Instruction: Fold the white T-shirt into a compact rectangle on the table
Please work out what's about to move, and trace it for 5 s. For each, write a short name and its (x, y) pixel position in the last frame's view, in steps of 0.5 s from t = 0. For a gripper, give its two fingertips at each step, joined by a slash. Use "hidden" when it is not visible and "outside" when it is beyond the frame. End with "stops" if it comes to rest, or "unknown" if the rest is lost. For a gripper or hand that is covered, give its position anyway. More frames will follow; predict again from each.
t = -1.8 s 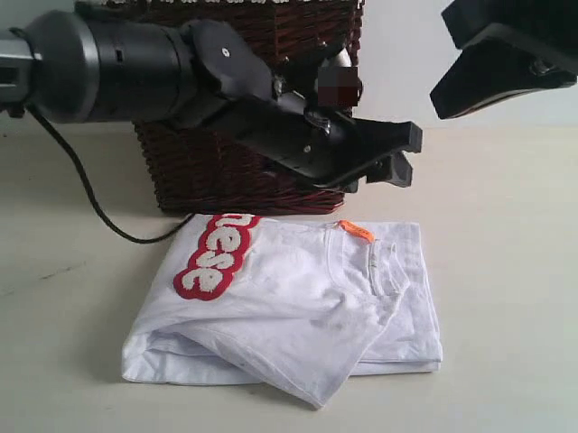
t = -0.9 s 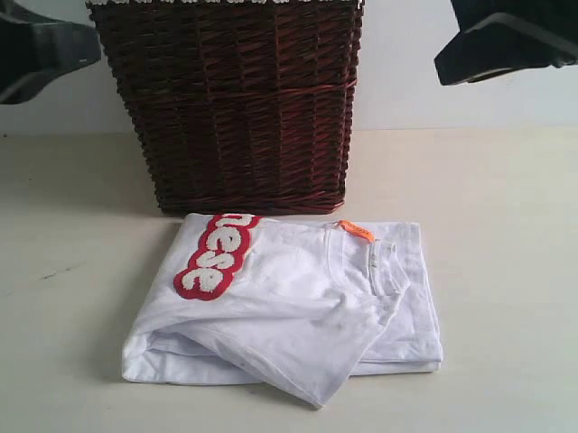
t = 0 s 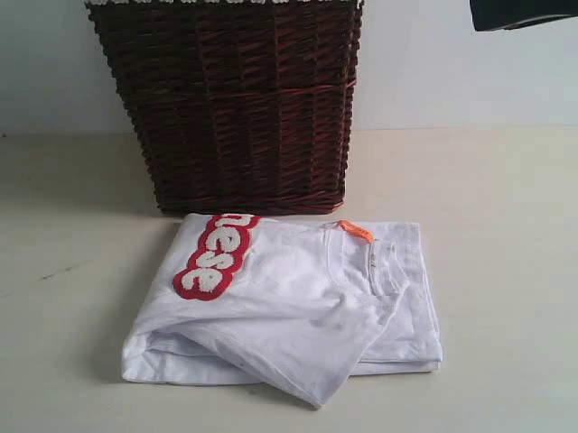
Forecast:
white T-shirt with red lettering: (289, 302) (289, 302) (289, 302) (289, 302) (289, 302) (289, 302) (289, 302) (289, 302) (303, 298) (325, 291) (372, 294)
robot's right gripper: (465, 15)/(493, 14) (465, 15)/(493, 15) (466, 15)/(494, 14) (486, 7)/outside outside (440, 219)/(463, 213) (364, 271)/(412, 268) (355, 263)/(399, 260) (361, 277)/(373, 276) (380, 217)/(382, 217) (502, 213)/(504, 212)

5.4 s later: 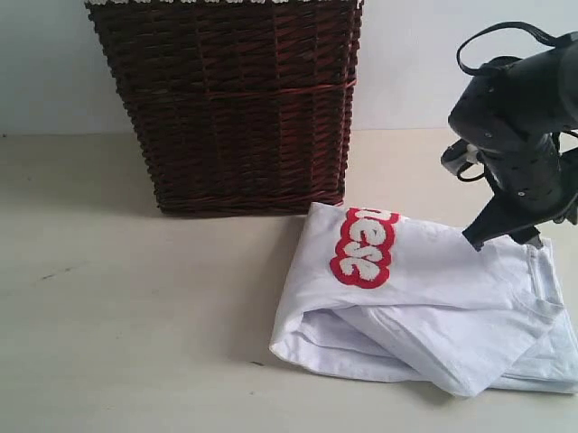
white T-shirt with red lettering: (423, 302) (423, 302) (423, 303) (388, 314) (354, 326) (327, 335) (319, 328) stops
robot's right gripper: (533, 241)/(570, 217) (371, 236)/(371, 236) (369, 307)/(369, 306) (283, 335)/(283, 335) (275, 290)/(275, 290) (335, 323)/(335, 323) (322, 311)/(323, 311) (340, 87)/(340, 87) outside outside outside

